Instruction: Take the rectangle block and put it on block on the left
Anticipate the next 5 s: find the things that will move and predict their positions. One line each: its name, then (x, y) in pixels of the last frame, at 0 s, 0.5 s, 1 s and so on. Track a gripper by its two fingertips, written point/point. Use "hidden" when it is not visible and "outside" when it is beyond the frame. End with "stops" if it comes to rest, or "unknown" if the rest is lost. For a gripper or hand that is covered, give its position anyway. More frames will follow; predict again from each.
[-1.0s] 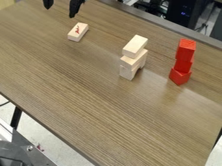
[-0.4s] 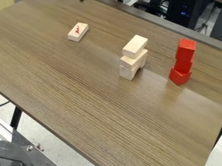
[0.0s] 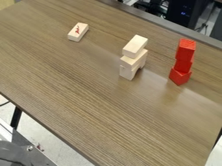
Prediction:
plain rectangular wooden block: (135, 46) (135, 46) (135, 46) (135, 46) (135, 46) (135, 46) (135, 46) (132, 44) (125, 34) (100, 29) (82, 29)
black robot gripper: outside (107, 8)/(130, 18) (112, 20)/(135, 30) (117, 27)/(139, 38) (120, 35)/(142, 46) (120, 41)/(142, 52) (119, 46)/(142, 56) (122, 46)/(137, 54) (116, 36)/(133, 43) (90, 31)/(107, 38) (72, 32)/(88, 38)

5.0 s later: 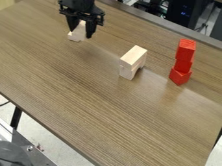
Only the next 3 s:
plain rectangular wooden block: (82, 29) (75, 28) (73, 26) (73, 25) stops
black robot gripper: (72, 32)/(88, 38) (65, 30)/(81, 36) (63, 28)/(78, 34) stops

